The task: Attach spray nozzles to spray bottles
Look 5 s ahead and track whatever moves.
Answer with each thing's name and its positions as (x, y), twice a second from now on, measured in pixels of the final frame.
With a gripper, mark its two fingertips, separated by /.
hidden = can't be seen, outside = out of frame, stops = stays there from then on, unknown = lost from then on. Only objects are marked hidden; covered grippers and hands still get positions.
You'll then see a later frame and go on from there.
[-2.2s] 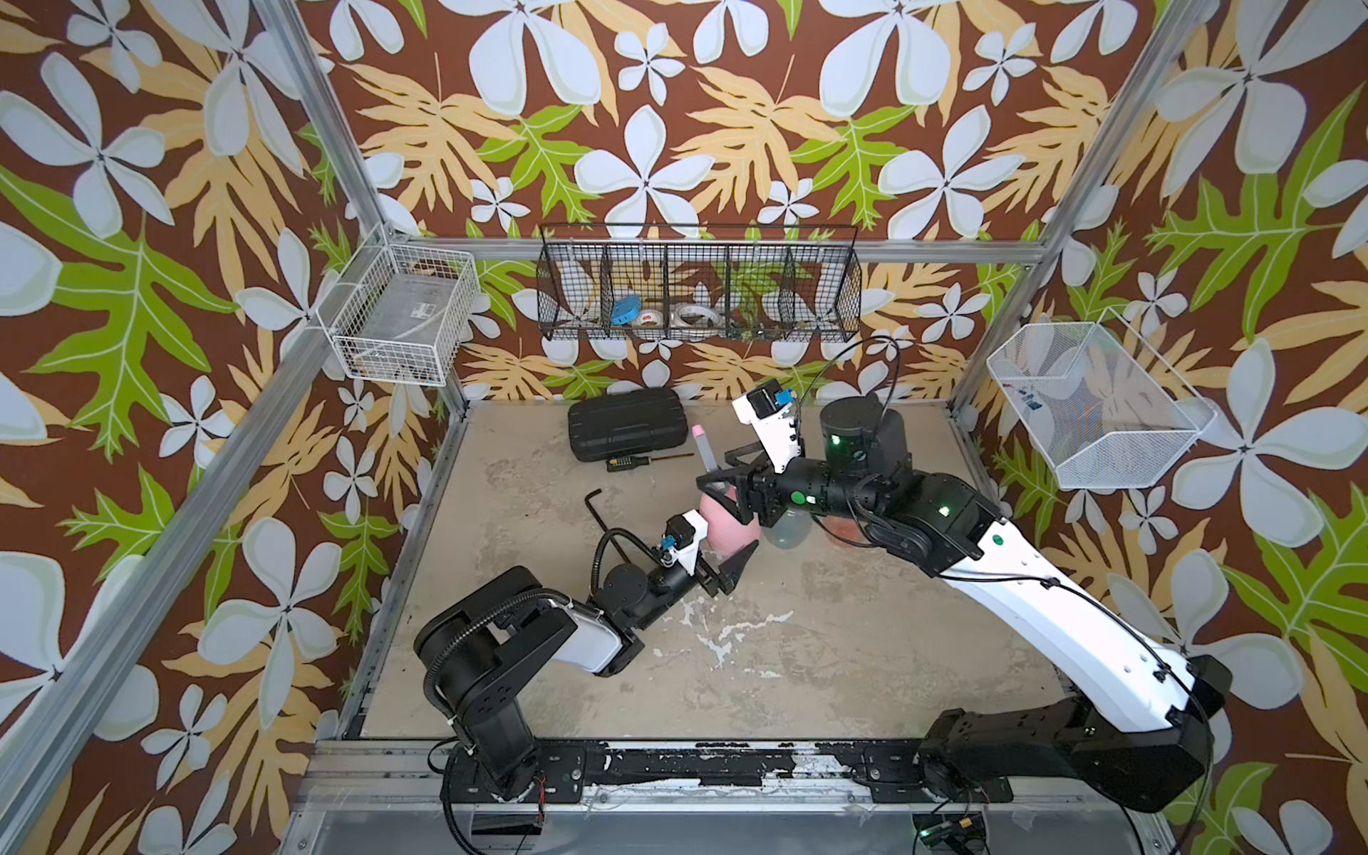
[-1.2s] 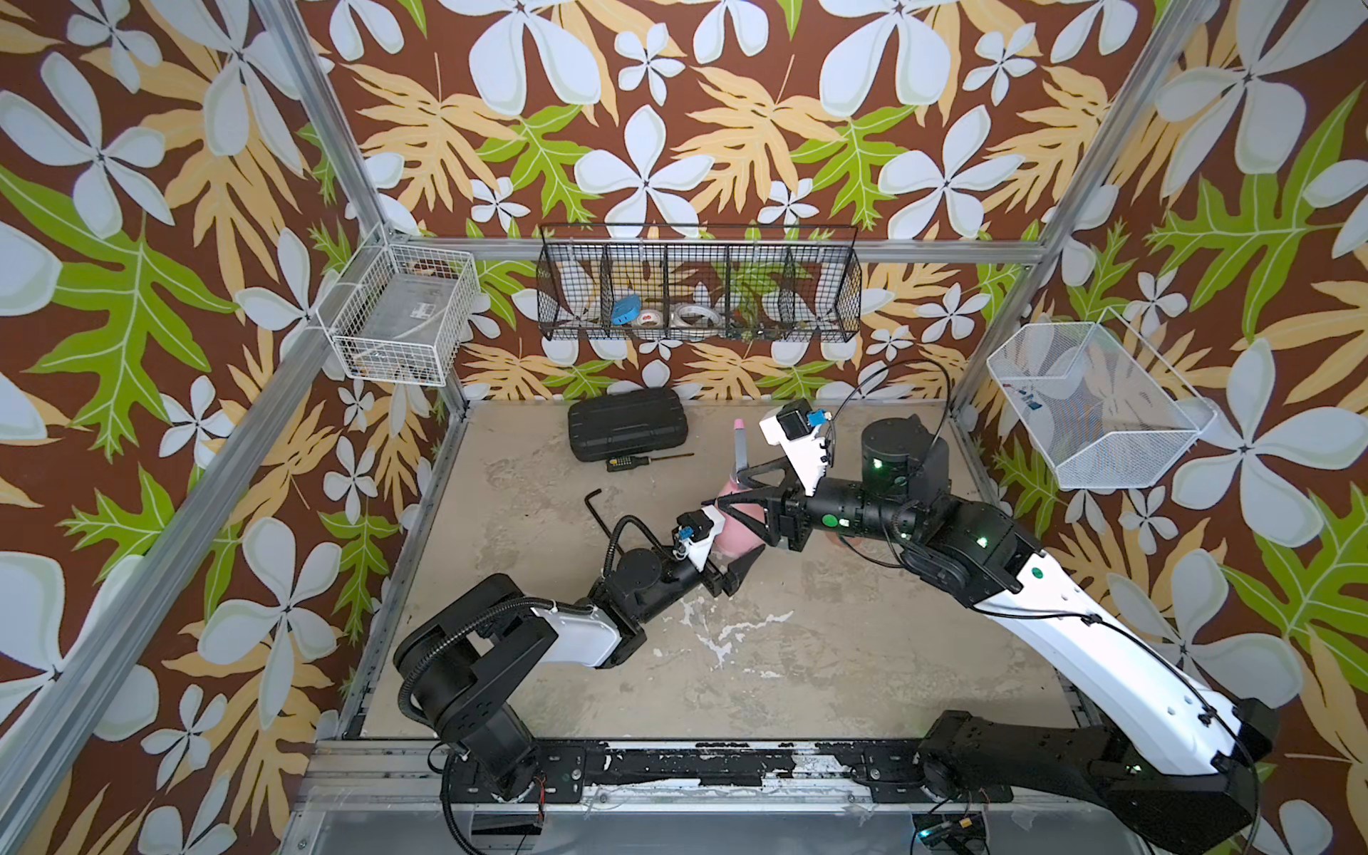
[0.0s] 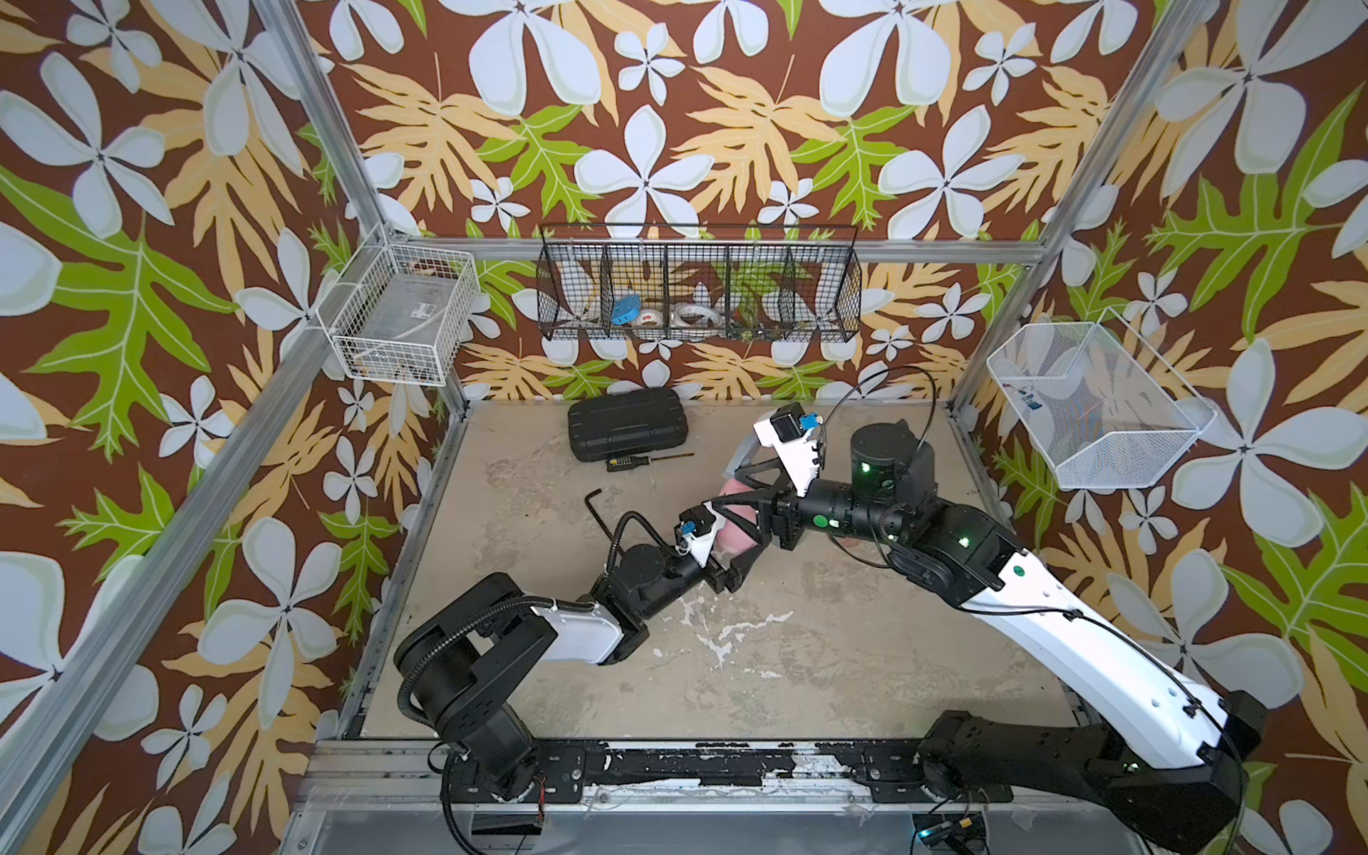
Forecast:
robot's left gripper: (732, 508)/(765, 543) (733, 510)/(766, 545) (739, 516)/(765, 556) (742, 517)/(767, 558) (738, 515)/(765, 554) (722, 503)/(758, 533) (722, 499)/(759, 529) (734, 505)/(762, 543) (749, 513)/(771, 552) stops
robot's right gripper: (714, 501)/(735, 476) (694, 471)/(719, 446) (738, 464)/(763, 437) (738, 474)/(751, 461) (742, 472)/(750, 465) (731, 456)/(743, 454) (738, 446)/(756, 445) (799, 432)/(818, 427) (741, 465)/(758, 452) stops

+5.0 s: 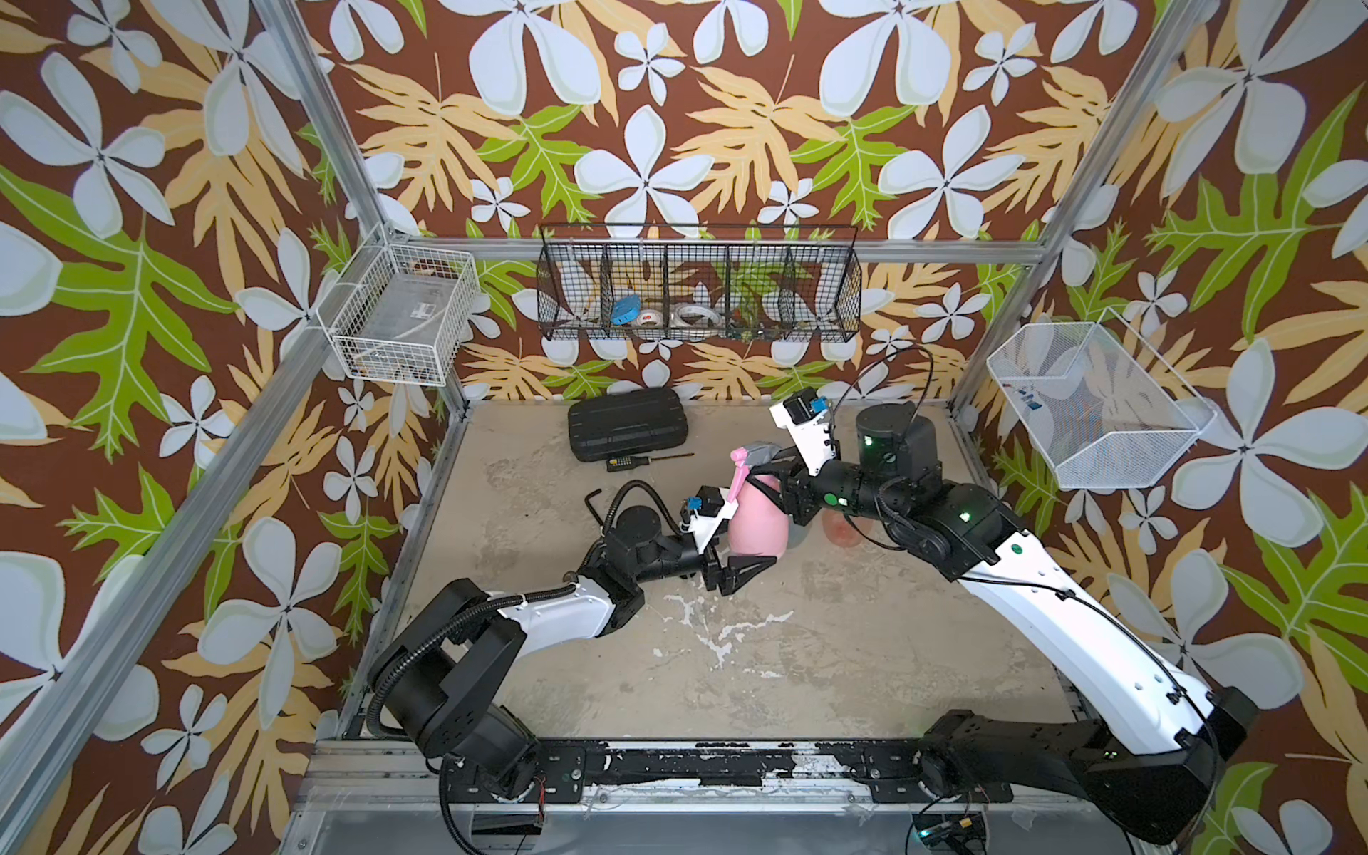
pink spray bottle: (759, 519) (753, 508) (748, 496) (747, 499) (752, 506) (763, 519) (758, 510) (752, 500) (740, 494) (722, 481) (740, 507)
grey and pink spray nozzle: (752, 462) (755, 448) (756, 430) (753, 435) (749, 439) (759, 449) (759, 436) (759, 422) (763, 415) (731, 406) (737, 425)
robot's left gripper: (757, 518)/(775, 560) (744, 500)/(769, 540) (730, 495)/(766, 525) (726, 493)/(762, 525) (743, 504)/(771, 541) (757, 518)/(777, 561) (757, 517)/(775, 561) (737, 497)/(766, 534) (716, 494)/(759, 521) (704, 487)/(745, 516) (738, 506)/(762, 547)
robot's right gripper: (745, 473)/(758, 462) (746, 462)/(758, 453) (754, 442)/(770, 444) (745, 450)/(779, 442) (760, 473)/(775, 459) (746, 466)/(760, 448) (745, 466)/(753, 454) (747, 442)/(760, 435) (748, 430)/(764, 432) (755, 442)/(785, 430) (750, 462)/(764, 446)

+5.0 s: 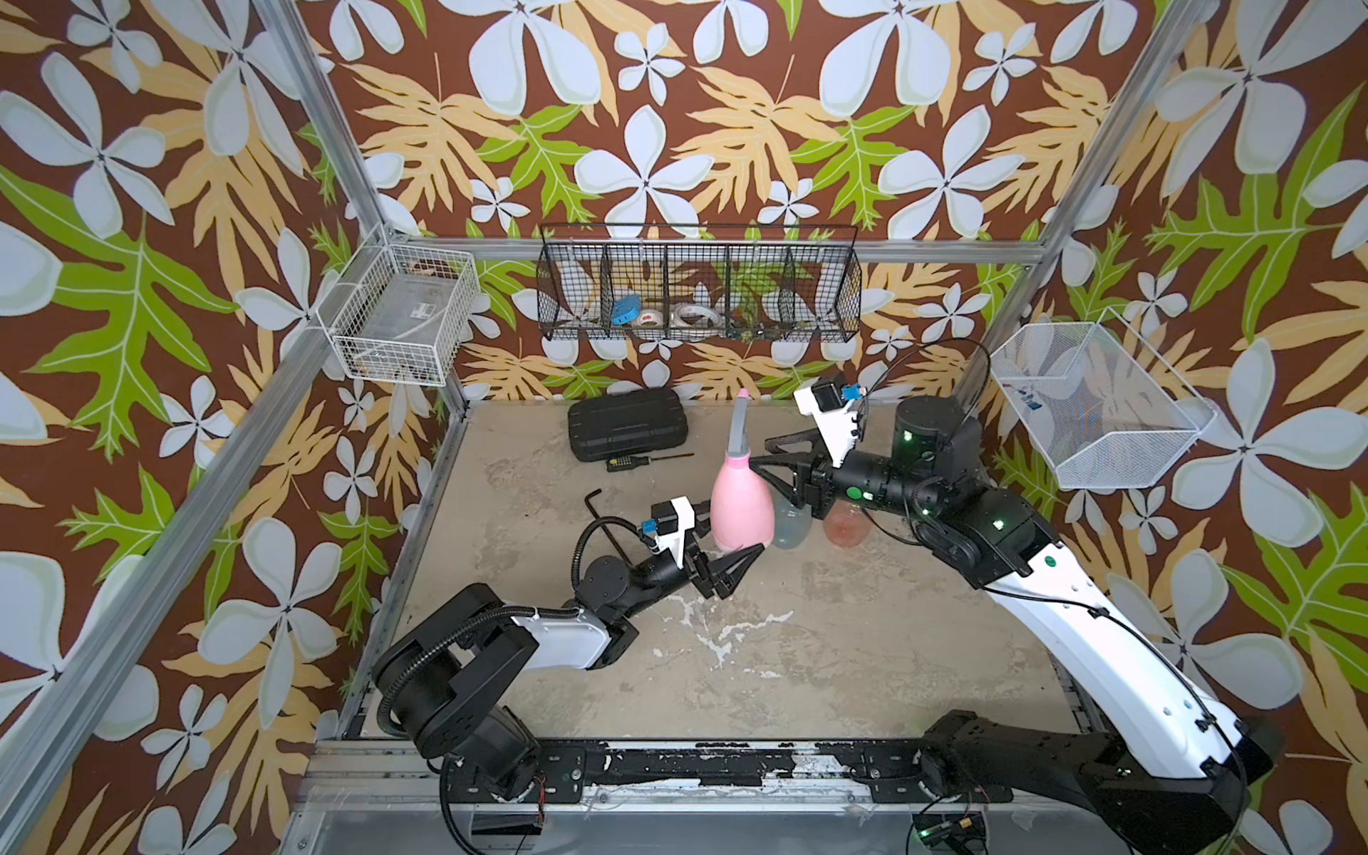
pink spray bottle: (740, 507) (755, 515) (752, 507) (729, 483) (738, 483) (788, 459) (773, 439) (764, 447) (761, 455) stops
grey and pink spray nozzle: (737, 425) (755, 432) (763, 425) (750, 410) (767, 413) (819, 400) hidden hidden hidden hidden hidden
robot's left gripper: (738, 506)/(762, 547) (751, 511)/(771, 556) (745, 505)/(771, 547) (710, 485)/(751, 513) (696, 492)/(743, 519) (673, 534)/(723, 564) (655, 573)/(701, 598) (662, 560)/(708, 584) stops
robot's right gripper: (750, 462)/(764, 446) (739, 465)/(755, 443) (739, 458)/(748, 447) (724, 432)/(739, 427) (736, 431)/(752, 432) (810, 402)/(828, 404) (778, 382)/(794, 383) (767, 402)/(781, 402) (763, 414)/(777, 414) (763, 419)/(777, 419) (757, 430)/(780, 430)

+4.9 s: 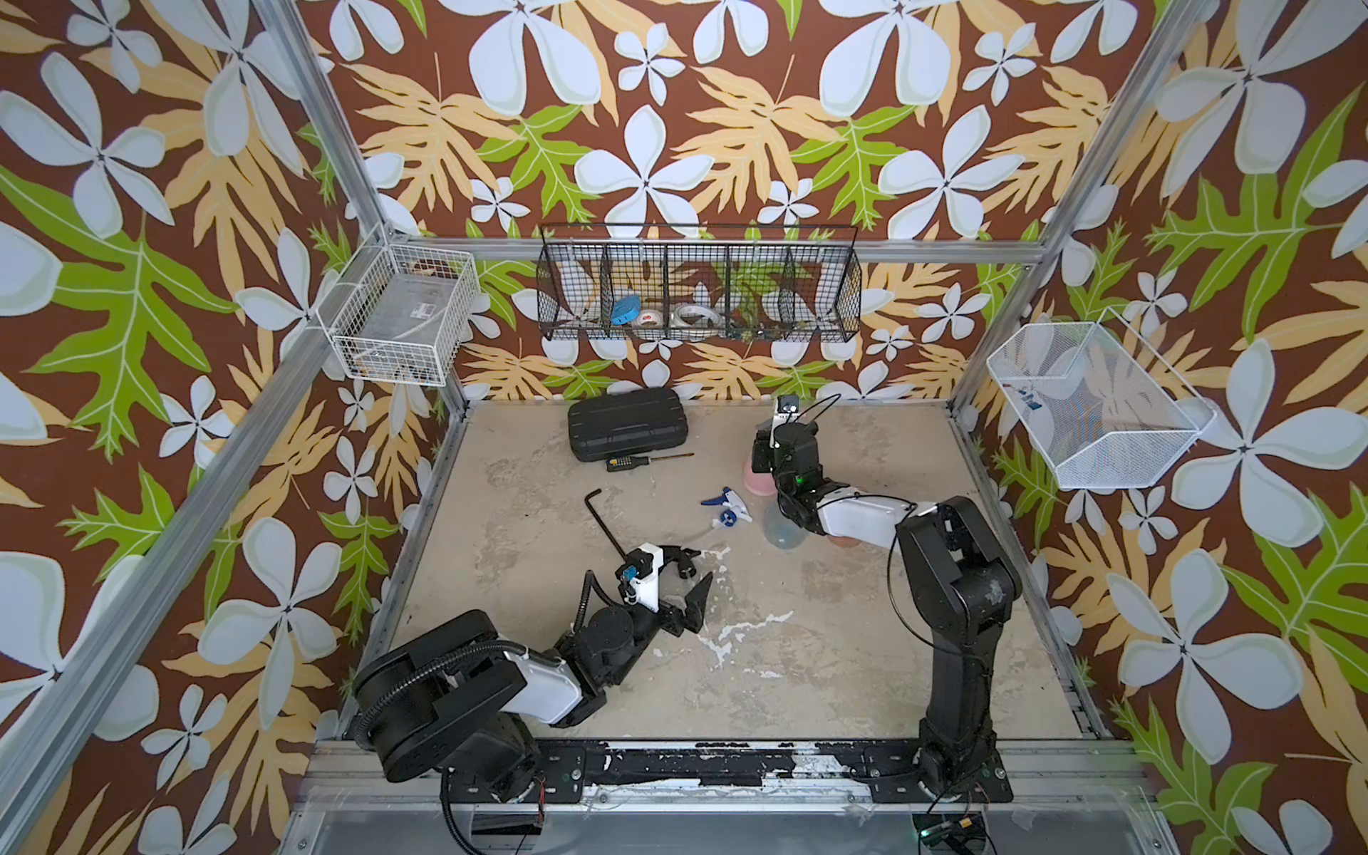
robot's left gripper: (661, 554)/(710, 575) (657, 552)/(707, 573) (657, 550)/(708, 571) (639, 547)/(692, 560) (640, 550)/(690, 563) (649, 551)/(696, 567) (649, 550)/(696, 566) (628, 554)/(680, 567) (696, 544)/(730, 577) (741, 531)/(770, 582) (762, 529)/(787, 583)
robot's right gripper: (759, 430)/(781, 429) (750, 441)/(784, 440) (758, 453)/(795, 453) (775, 464)/(810, 465) (778, 478)/(808, 479) (784, 480)/(802, 481) (783, 481)/(797, 482) (787, 475)/(801, 477) (804, 475)/(819, 473) (807, 484)/(821, 479) (794, 500)/(806, 493)

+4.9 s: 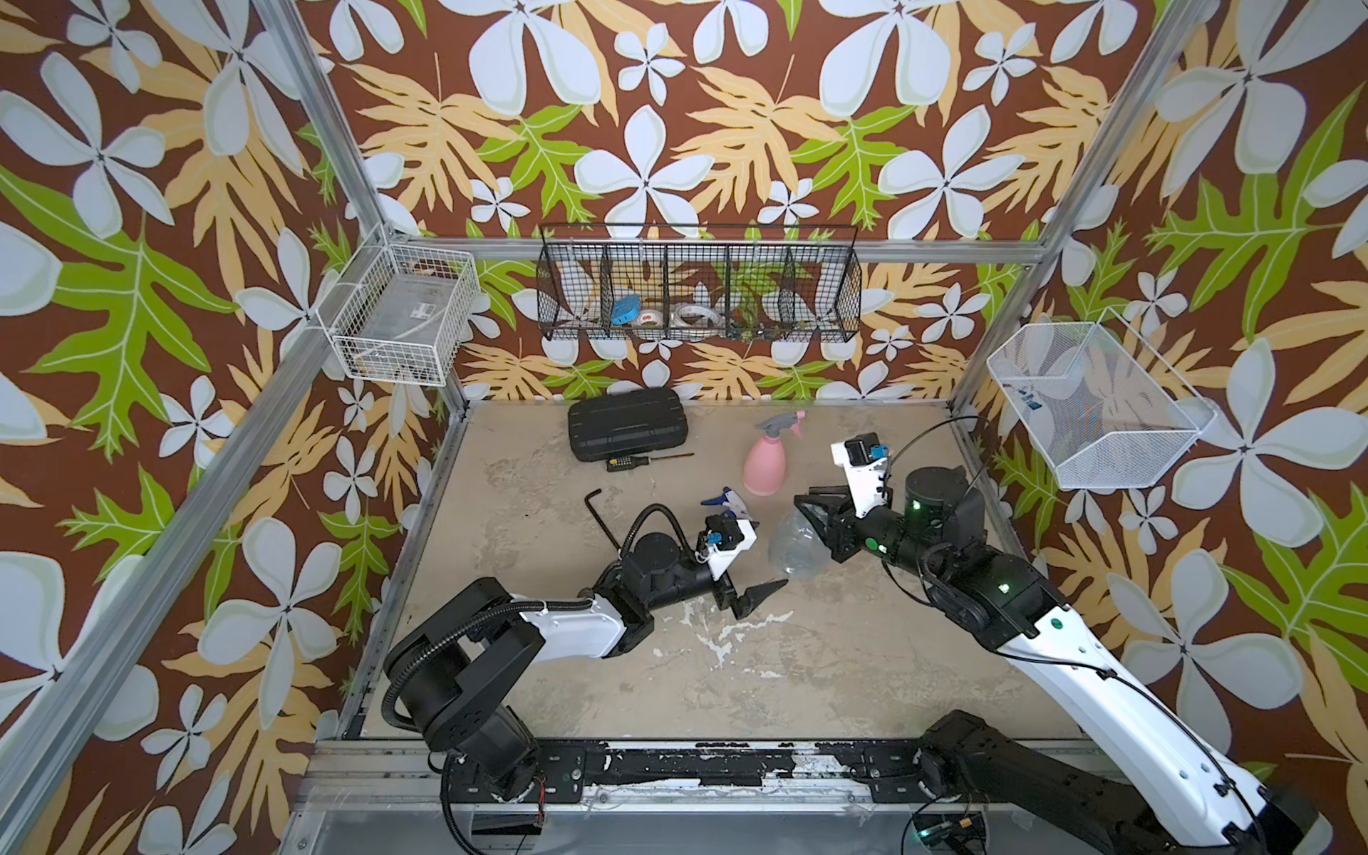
clear bluish bottle: (802, 541) (784, 545) (775, 544) (759, 544) (739, 548) (725, 550) (717, 553) (716, 554) (713, 552) (683, 559) (659, 553)
robot's left gripper: (759, 527)/(785, 581) (770, 529)/(792, 584) (770, 537)/(789, 587) (760, 534)/(778, 579) (730, 539)/(753, 582) (707, 549)/(734, 588) (707, 541)/(735, 580) (709, 536)/(736, 575) (707, 539)/(734, 577) (665, 569)/(696, 601) (648, 549)/(683, 581)
robot's right gripper: (796, 499)/(808, 492) (781, 500)/(793, 492) (768, 501)/(779, 493) (754, 498)/(766, 490) (724, 504)/(735, 494) (745, 465)/(766, 454) (705, 517)/(722, 502) (698, 516)/(715, 500) (710, 506)/(728, 490) (743, 490)/(760, 491) (722, 503)/(741, 513)

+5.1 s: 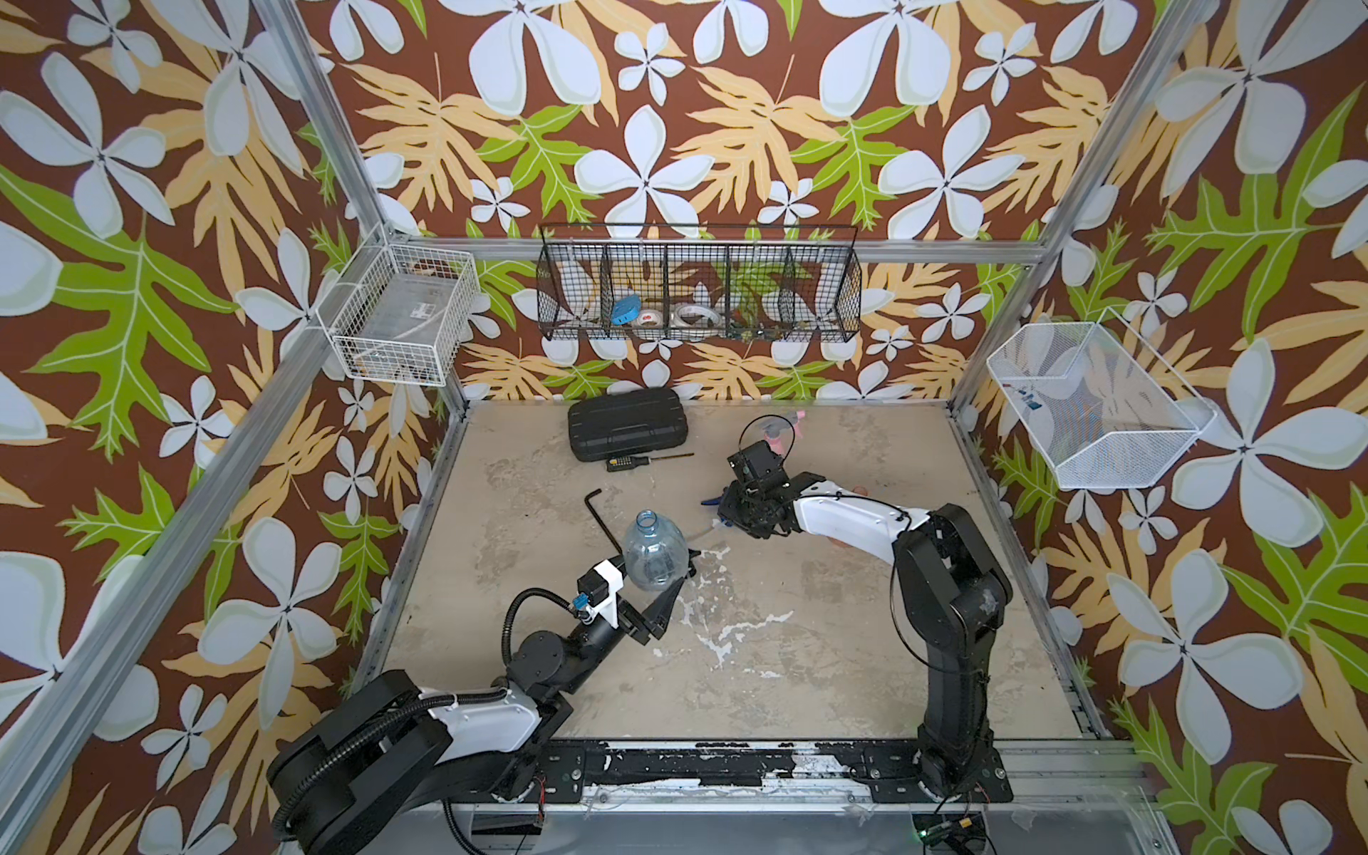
clear bluish bottle: (654, 549) (650, 549) (648, 547) (649, 547) (665, 547) (694, 543) (705, 543) (717, 543) (721, 538) (724, 533) (713, 523)
white and blue spray nozzle: (727, 507) (727, 507) (727, 506) (730, 505) (772, 455) (782, 407) (749, 412) (716, 418) (721, 437) (732, 459) (717, 458)
robot's left gripper: (644, 547)/(681, 578) (640, 545)/(678, 576) (637, 544)/(675, 575) (638, 546)/(676, 576) (648, 551)/(684, 581) (699, 538)/(729, 574) (709, 545)/(737, 583) (710, 542)/(737, 580) (719, 526)/(747, 565) (719, 524)/(748, 563) (703, 518)/(736, 550)
robot's right gripper: (723, 508)/(741, 519) (720, 507)/(738, 518) (724, 510)/(736, 518) (728, 504)/(741, 510) (762, 463)/(779, 466) (769, 399)/(789, 394) (725, 404)/(745, 395) (708, 426)/(727, 415) (712, 465)/(729, 452) (720, 484)/(742, 469) (727, 469)/(779, 445)

